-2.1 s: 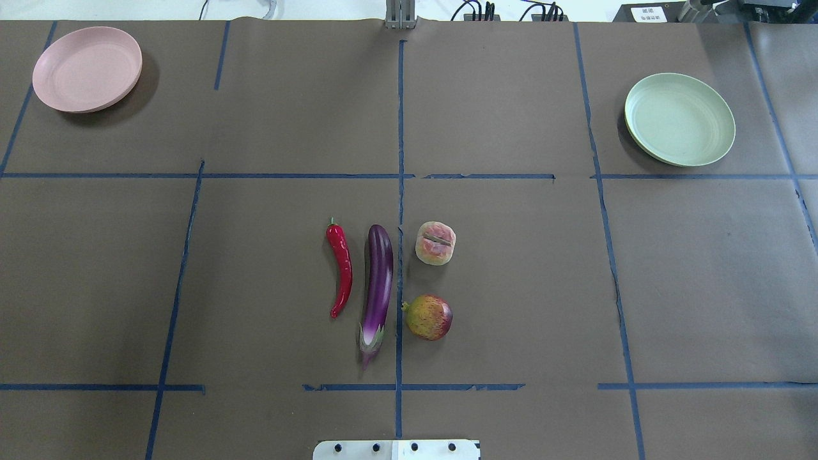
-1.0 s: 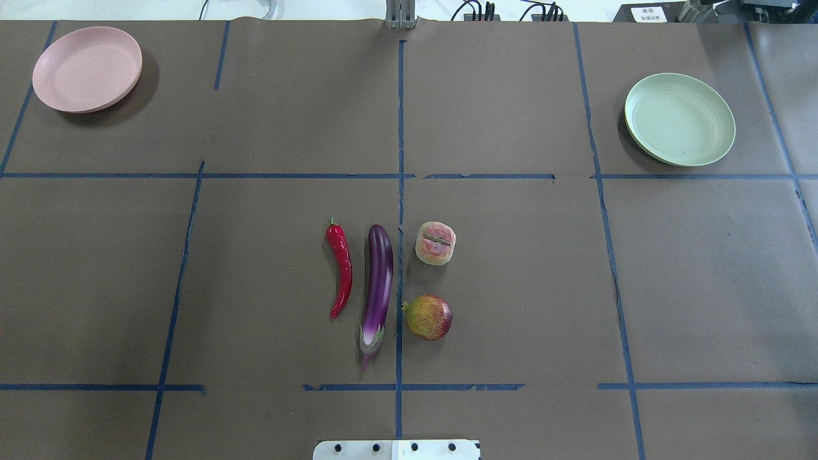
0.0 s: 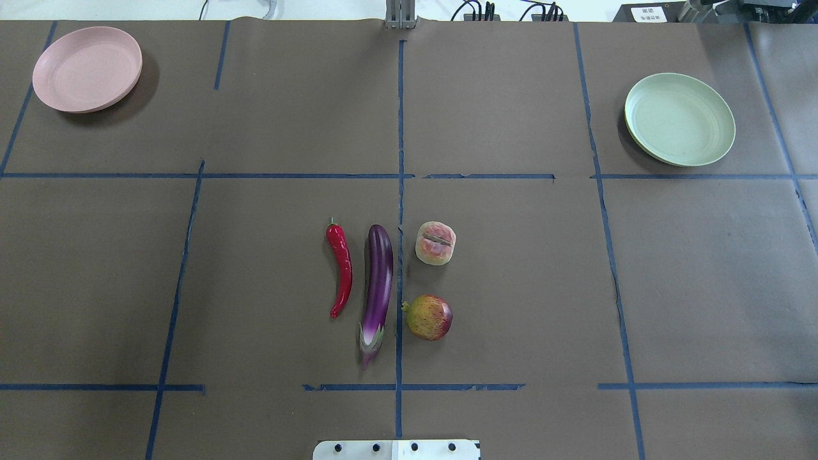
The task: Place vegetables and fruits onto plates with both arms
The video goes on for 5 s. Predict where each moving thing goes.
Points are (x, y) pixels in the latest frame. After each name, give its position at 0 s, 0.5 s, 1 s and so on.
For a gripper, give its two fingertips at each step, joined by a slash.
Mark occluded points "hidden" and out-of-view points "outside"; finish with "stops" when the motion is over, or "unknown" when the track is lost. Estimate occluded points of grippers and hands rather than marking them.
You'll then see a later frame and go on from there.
pale pink peach: (436, 243) (436, 243) (436, 243) (436, 243) (436, 243) (436, 243) (436, 243) (480, 208) (536, 164) (622, 122) (684, 104)
robot's left gripper: outside outside outside outside outside outside outside outside outside (126, 195)/(168, 197) (277, 244)/(324, 242)
robot's right gripper: outside outside (724, 197)/(772, 201) (550, 199)/(598, 212) (427, 214)/(476, 232) (410, 222)/(456, 239) (412, 239)/(457, 253) (420, 229)/(454, 241) (494, 168)/(529, 179) (614, 112)/(652, 116) (668, 106)/(704, 109)

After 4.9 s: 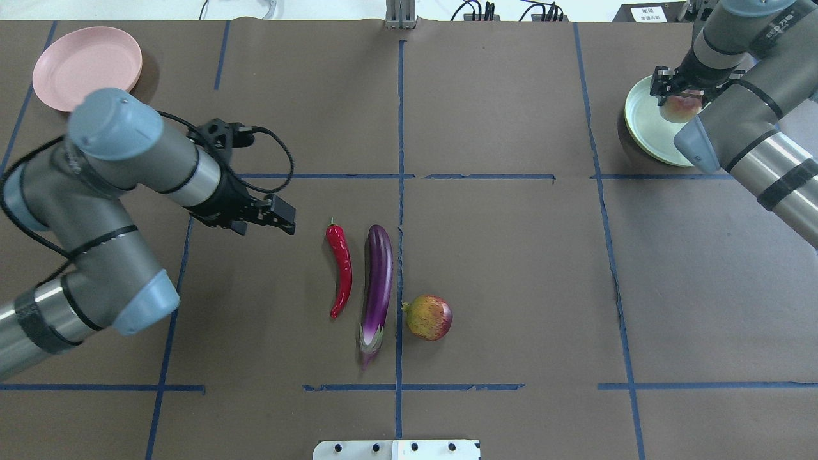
red chili pepper: (341, 268) (338, 264) (313, 229) (288, 194) (233, 150) (142, 95) (86, 60) stops
red-green pomegranate: (428, 317) (428, 317) (428, 317) (428, 317) (428, 317) (428, 317) (428, 317) (428, 317) (427, 315) (423, 308) (441, 281)
robot's left gripper: (247, 231)/(292, 231) (313, 262)/(361, 260) (328, 258)/(369, 257) (322, 214)/(336, 213) (219, 120)/(233, 120) (114, 76)/(129, 77) (61, 47)/(76, 49) (24, 17)/(60, 22) (14, 5)/(71, 13) (66, 11)/(117, 11) (146, 48)/(190, 36)
robot's right gripper: (660, 104)/(697, 106) (669, 108)/(710, 111) (659, 105)/(706, 111) (607, 126)/(653, 140) (491, 214)/(537, 233) (433, 286)/(483, 307) (422, 317)/(472, 338) (410, 306)/(458, 326) (403, 297)/(449, 317) (401, 296)/(438, 313) (415, 273)/(452, 292)

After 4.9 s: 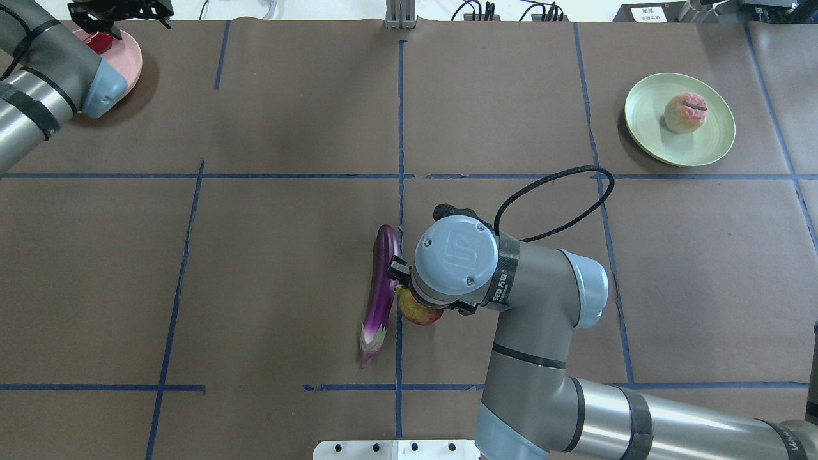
purple eggplant: (382, 291) (382, 291) (382, 291) (382, 291) (382, 291) (382, 291) (382, 291) (382, 291) (381, 286) (267, 185) (153, 83)
pale pink peach: (685, 112) hidden hidden hidden hidden hidden hidden hidden hidden hidden (716, 124)
red-green pomegranate: (421, 303) (501, 218) (582, 132) (635, 98) (666, 99) (663, 105) (656, 110) stops
robot's left gripper: (125, 36)/(170, 27) (225, 98)/(267, 82) (311, 171)/(354, 159) (339, 207)/(383, 198) (352, 225)/(396, 218) (362, 260)/(409, 260) (358, 286)/(406, 294) (363, 294)/(405, 302) (376, 295)/(398, 299) (317, 190)/(333, 190) (153, 82)/(169, 81)
robot's right gripper: (408, 284)/(444, 302) (460, 209)/(498, 228) (566, 116)/(604, 130) (623, 84)/(658, 96) (655, 85)/(692, 95) (654, 93)/(694, 102) (646, 90)/(693, 101) (643, 75)/(690, 90) (643, 74)/(691, 89) (633, 81)/(686, 99) (633, 107)/(687, 128)

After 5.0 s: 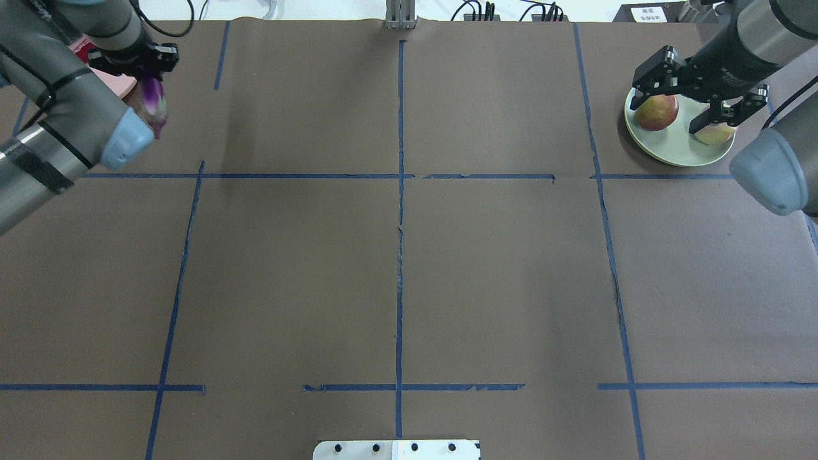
purple eggplant: (148, 79) (133, 69) (117, 58) (102, 49) stops
robot's left gripper: (147, 79)/(164, 78) (81, 43)/(97, 43) (65, 38)/(91, 42) (76, 37)/(124, 43) (67, 59)/(113, 59) outside/(42, 48) outside outside outside outside outside
robot's right gripper: (633, 107)/(687, 128) (641, 117)/(696, 138) (643, 118)/(698, 140) (643, 120)/(698, 141) (684, 113)/(740, 128) (772, 126)/outside outside outside outside outside outside

